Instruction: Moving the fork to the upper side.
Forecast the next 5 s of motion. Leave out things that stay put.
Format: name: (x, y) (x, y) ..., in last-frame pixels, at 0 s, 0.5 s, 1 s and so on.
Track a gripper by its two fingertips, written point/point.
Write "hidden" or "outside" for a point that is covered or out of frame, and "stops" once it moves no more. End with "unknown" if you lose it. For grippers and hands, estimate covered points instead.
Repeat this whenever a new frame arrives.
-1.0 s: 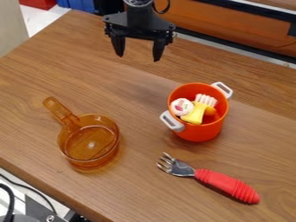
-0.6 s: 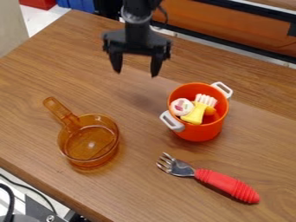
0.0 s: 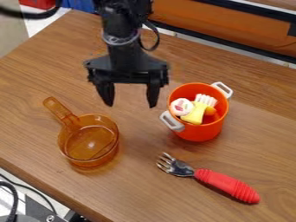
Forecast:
fork with red handle: (210, 179) (210, 179) (210, 179) (210, 179) (210, 179) (210, 179) (194, 177) (163, 160) (140, 115) (126, 74) (139, 75)
black robot gripper: (110, 106)/(152, 108) (153, 152)/(202, 150) (203, 186)/(243, 169) (210, 195)/(241, 172) (211, 197)/(234, 174) (212, 196)/(226, 179) (193, 192)/(210, 179) (162, 175)/(180, 164) (133, 129)/(154, 122) (118, 87)/(138, 83) (131, 88)/(149, 84)

